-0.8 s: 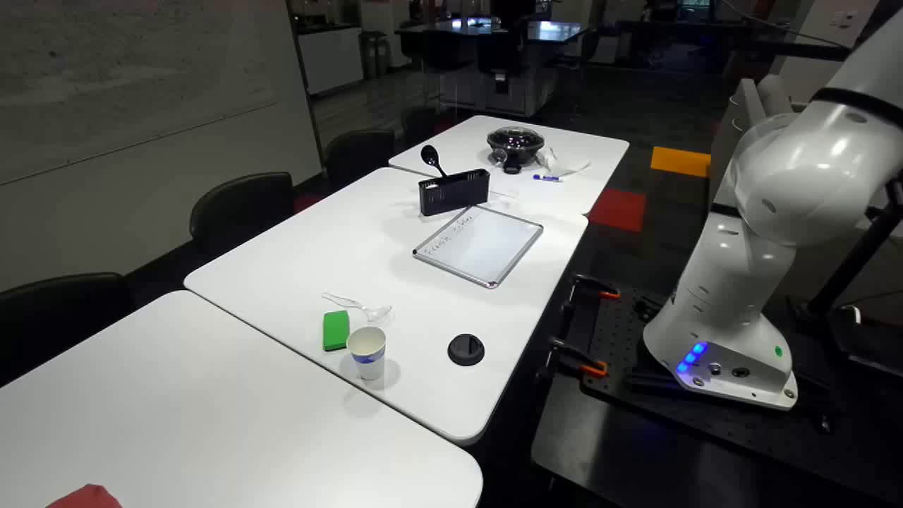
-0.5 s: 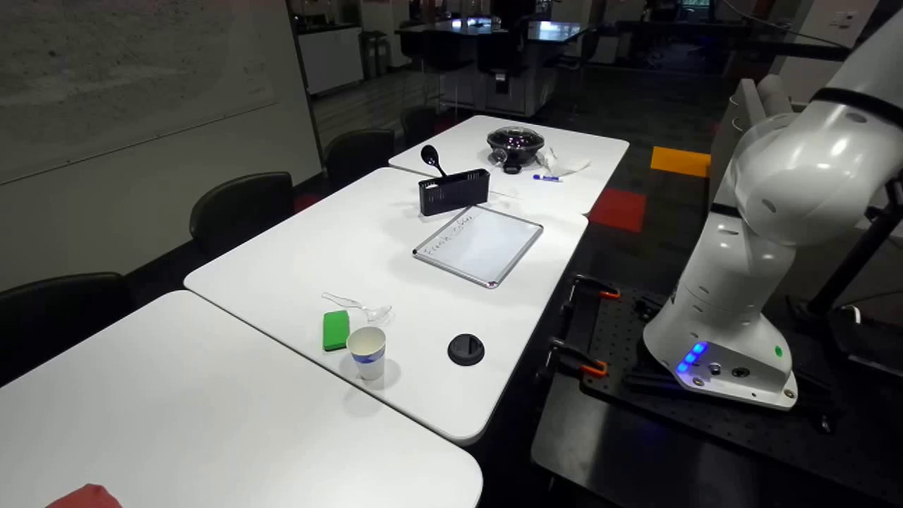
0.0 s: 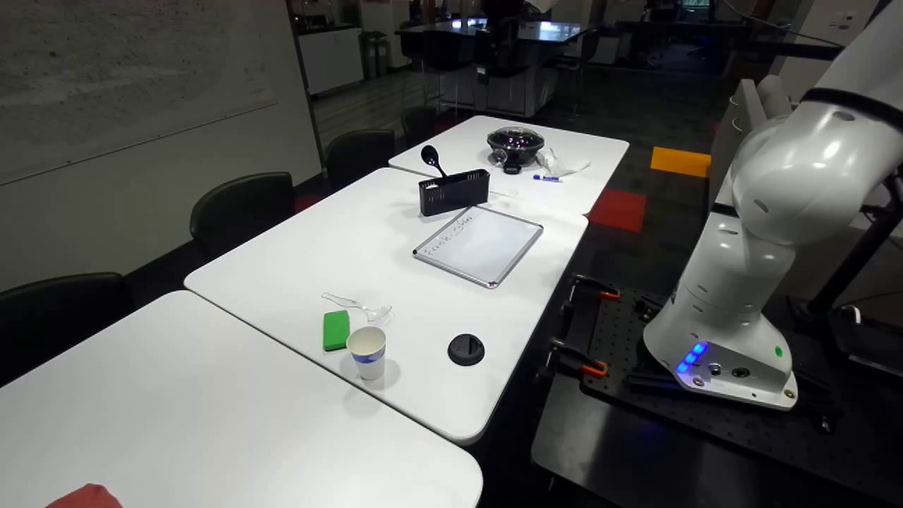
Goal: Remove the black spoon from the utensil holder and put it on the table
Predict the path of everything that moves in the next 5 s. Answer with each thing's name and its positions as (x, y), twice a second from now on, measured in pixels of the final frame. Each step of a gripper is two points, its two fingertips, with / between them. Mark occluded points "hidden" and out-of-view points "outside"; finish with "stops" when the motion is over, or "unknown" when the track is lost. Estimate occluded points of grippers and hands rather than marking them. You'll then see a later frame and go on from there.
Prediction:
gripper: (499, 66)/(482, 83) (478, 82)/(454, 96) (475, 104)/(451, 117) (466, 114)/(442, 126) (449, 148)/(427, 159) (451, 155)/(429, 165) (452, 158)/(430, 168) (450, 160)/(429, 171) (451, 161)/(430, 172) (451, 164)/(436, 172) (445, 167)/(442, 169)

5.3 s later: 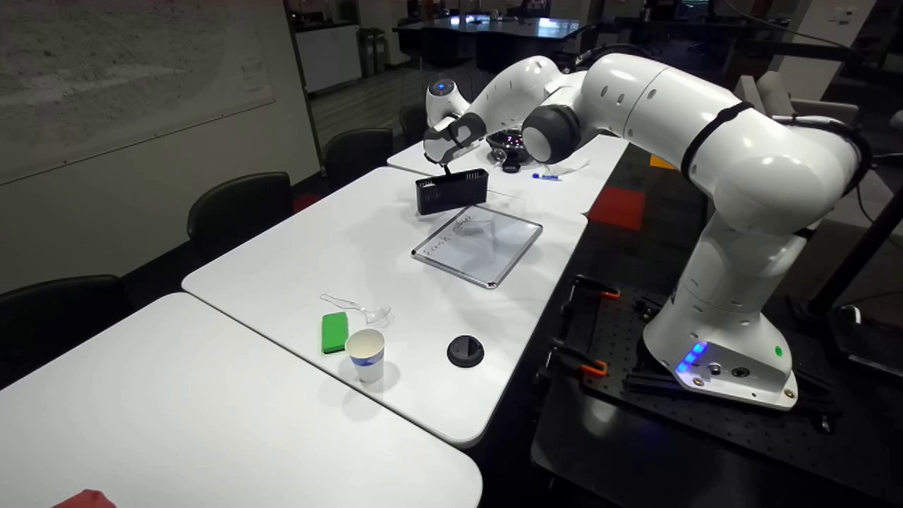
black spoon: (449, 174) (442, 151) (421, 134) (386, 142) (392, 179) (397, 216) (399, 235) (400, 252) (402, 268) stops
gripper: (445, 162)/(441, 164) (440, 138)/(436, 139) (420, 119)/(416, 121) (379, 129)/(375, 130) (372, 174)/(368, 174) (390, 205)/(386, 206) (387, 232)/(383, 234) (393, 249)/(389, 252) (399, 259)/(395, 261) (399, 242)/(382, 252) (367, 191)/(341, 204)

